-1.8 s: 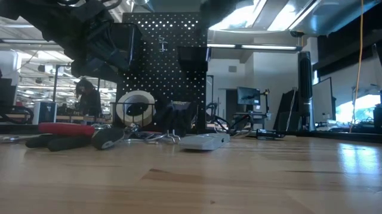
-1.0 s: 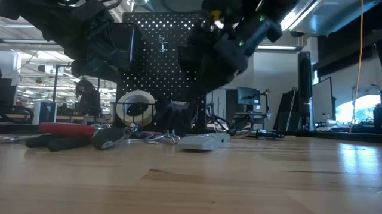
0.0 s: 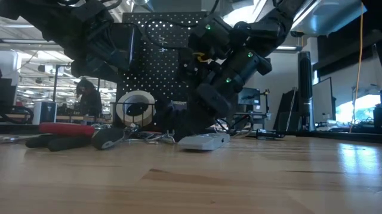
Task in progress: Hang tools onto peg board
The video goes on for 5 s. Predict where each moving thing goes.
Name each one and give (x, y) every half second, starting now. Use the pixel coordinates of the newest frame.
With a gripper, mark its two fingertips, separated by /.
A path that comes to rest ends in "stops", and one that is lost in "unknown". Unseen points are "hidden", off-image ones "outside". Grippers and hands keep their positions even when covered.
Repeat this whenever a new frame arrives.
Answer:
silver binder clip: (171, 137) (176, 139) (179, 108) (191, 44) (196, 32) (198, 35) (197, 41) (195, 47) hidden hidden hidden
robot's right gripper: (176, 141)/(177, 139) (175, 139)/(175, 139) (170, 105)/(170, 105) (184, 38)/(184, 38) (188, 23)/(188, 23) (192, 31)/(192, 31) (188, 33)/(189, 34) (190, 39)/(195, 39) (192, 34)/(197, 34) (182, 33)/(183, 36) (171, 91)/(171, 91)

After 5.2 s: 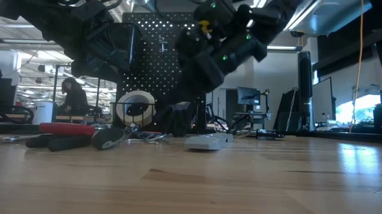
silver binder clip: (155, 139) (155, 139) (156, 139) (157, 139) (159, 136) (160, 127) (159, 129) (157, 141) stops
robot's left gripper: (122, 80)/(128, 69) (122, 81)/(128, 69) (122, 80)/(128, 69) (122, 81)/(128, 69) (122, 80)/(128, 69) (122, 80)/(128, 69) (122, 80)/(128, 69) (122, 80)/(128, 69) (122, 80)/(128, 69) (139, 63)/(143, 48) (156, 67)/(166, 55)
robot's right gripper: (163, 103)/(163, 104) (144, 113)/(145, 113) (153, 136)/(154, 134) (153, 146)/(154, 144) (154, 146)/(154, 146) (155, 119)/(155, 119) (160, 80)/(160, 80) (166, 108)/(166, 109) (170, 121)/(168, 121) (239, 119)/(235, 119) (264, 80)/(262, 82)

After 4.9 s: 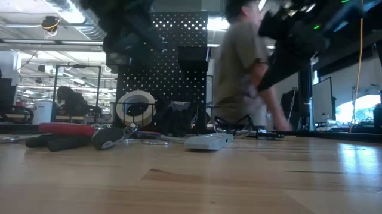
silver binder clip: (157, 141) (157, 141) (157, 141) (157, 141) (157, 141) (157, 141) (158, 139) (159, 137) (166, 101) (186, 34) (187, 26)
robot's left gripper: (153, 64)/(163, 52) (151, 102)/(168, 96) (147, 126)/(164, 125) (147, 141)/(163, 143) (152, 147)/(160, 148) (156, 148)/(157, 148) (160, 145)/(160, 145) (161, 138)/(161, 138) (169, 106)/(169, 106) (190, 31)/(190, 31) (190, 21)/(190, 21)
robot's right gripper: (261, 88)/(259, 89) (266, 76)/(264, 78) (266, 79)/(264, 81) (266, 79)/(264, 81) (267, 79)/(264, 81) stops

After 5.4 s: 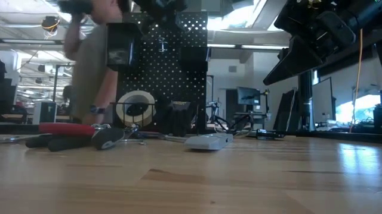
silver binder clip: (184, 32) (189, 34) (190, 43) hidden hidden hidden hidden hidden hidden hidden hidden
silver binder clip: (103, 129) (103, 129) (103, 129) (103, 129) (103, 129) (103, 129) (103, 129) (103, 129) (104, 129) (109, 118) (141, 76)
robot's left gripper: (183, 28)/(183, 28) (190, 33)/(190, 33) (187, 37)/(189, 36) (181, 28)/(185, 24) (154, 39)/(155, 34) (134, 76)/(133, 74) (108, 119)/(105, 119) (105, 132)/(101, 133) (102, 134)/(102, 134) (108, 117)/(108, 117) (141, 77)/(141, 76)
robot's right gripper: (268, 81)/(265, 83) (268, 81)/(265, 83) (271, 97)/(268, 98) stops

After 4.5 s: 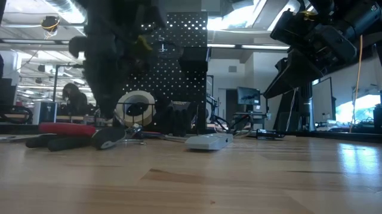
silver binder clip: (109, 118) (141, 76) (163, 66) (184, 55) (196, 49) hidden hidden hidden hidden hidden hidden
robot's left gripper: (108, 117)/(108, 117) (141, 77)/(141, 76) (186, 31)/(186, 31) (190, 31)/(191, 31) (195, 47)/(195, 47) (195, 46)/(196, 46) (188, 26)/(193, 23) (163, 14)/(164, 8) (136, 33)/(138, 26) (91, 66)/(84, 63) (56, 102)/(47, 103)

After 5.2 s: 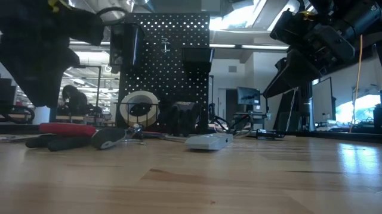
red T-handle hex key: (67, 129) (67, 129) (70, 129) (79, 115) (98, 77) (116, 39) (140, 24) (156, 22) (169, 21) (169, 27) (169, 31)
robot's left gripper: (54, 107)/(44, 107) (68, 111)/(56, 112) (64, 137)/(53, 140) (64, 137)/(57, 139) (79, 98)/(73, 96) (99, 52)/(93, 47) (144, 31)/(142, 22) (159, 25)/(158, 16) (161, 28)/(161, 19) (162, 31)/(161, 22) (154, 38)/(153, 19)
robot's right gripper: (268, 95)/(265, 96) (267, 95)/(265, 96) (265, 91)/(262, 93) (264, 91)/(262, 92) (263, 90)/(261, 91) (243, 54)/(235, 57) (196, 17)/(187, 6) (188, 17)/(181, 6) (165, 16)/(162, 8) (164, 18)/(163, 14) (177, 6)/(176, 4)

